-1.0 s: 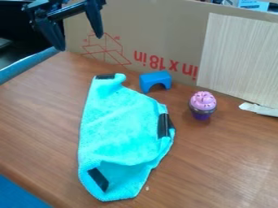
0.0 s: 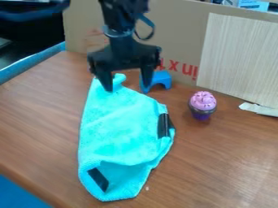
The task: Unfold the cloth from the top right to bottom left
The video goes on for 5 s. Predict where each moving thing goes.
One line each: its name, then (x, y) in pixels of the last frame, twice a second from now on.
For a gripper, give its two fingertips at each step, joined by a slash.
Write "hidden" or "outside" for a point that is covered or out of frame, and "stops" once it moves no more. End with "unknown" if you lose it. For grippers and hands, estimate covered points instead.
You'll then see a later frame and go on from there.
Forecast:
turquoise cloth: (121, 137) (121, 137) (121, 137) (122, 136) (121, 137) (118, 139) (113, 144) (109, 144) (96, 140) (81, 139) (77, 140)
black robot gripper: (109, 92)/(147, 87) (119, 103)/(156, 101) (132, 117)/(168, 116) (140, 128)/(170, 129) (150, 135)/(167, 135) (150, 124)/(161, 126) (121, 100)/(128, 99) (76, 111)/(84, 110) (36, 111)/(44, 110) (15, 107)/(24, 106) (4, 110)/(12, 109)

